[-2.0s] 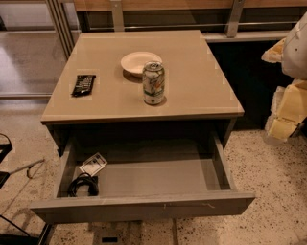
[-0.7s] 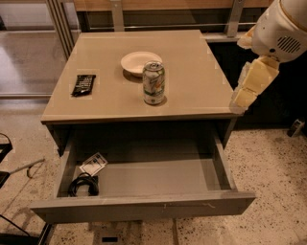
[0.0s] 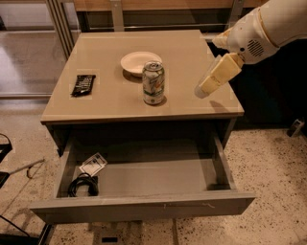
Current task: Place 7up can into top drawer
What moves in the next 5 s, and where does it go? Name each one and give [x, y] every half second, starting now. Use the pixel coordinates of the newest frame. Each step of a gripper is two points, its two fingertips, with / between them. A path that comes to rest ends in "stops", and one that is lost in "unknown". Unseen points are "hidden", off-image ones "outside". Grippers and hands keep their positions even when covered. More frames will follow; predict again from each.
robot gripper: [199, 94]/[214, 42] [198, 96]/[212, 44] [195, 105]/[210, 56] [189, 112]/[206, 66] [183, 112]/[202, 66] [177, 113]/[197, 66] [171, 114]/[192, 66] [161, 111]/[182, 63] [152, 104]/[174, 57] [147, 96]/[168, 54] [147, 90]/[163, 58]

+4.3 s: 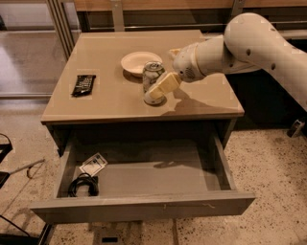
silver and green 7up can: [153, 83] [154, 82] [154, 81] [154, 81] [154, 81] [156, 81] [160, 80] [161, 85] [162, 91] [163, 102] [160, 123]
robot gripper: [147, 98]/[169, 53] [147, 92]/[165, 57] [146, 86]/[160, 60] [146, 82]/[157, 62] [146, 82]/[157, 63] [148, 82]/[159, 62] [153, 82]/[164, 61] [154, 87]/[166, 64] [155, 93]/[167, 68] [156, 105]/[167, 78] [154, 128]/[164, 100]

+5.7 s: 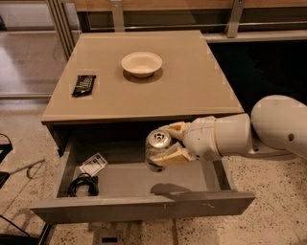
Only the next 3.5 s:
silver and green 7up can: [157, 151] [159, 156] [158, 161] [157, 165] stops
robot gripper: [151, 159]/[159, 130] [152, 164]/[160, 137] [153, 168]/[159, 144] [151, 170]/[158, 148] [151, 171]/[158, 148] [151, 171]/[158, 148] [151, 171]/[158, 148] [153, 184]/[164, 140]

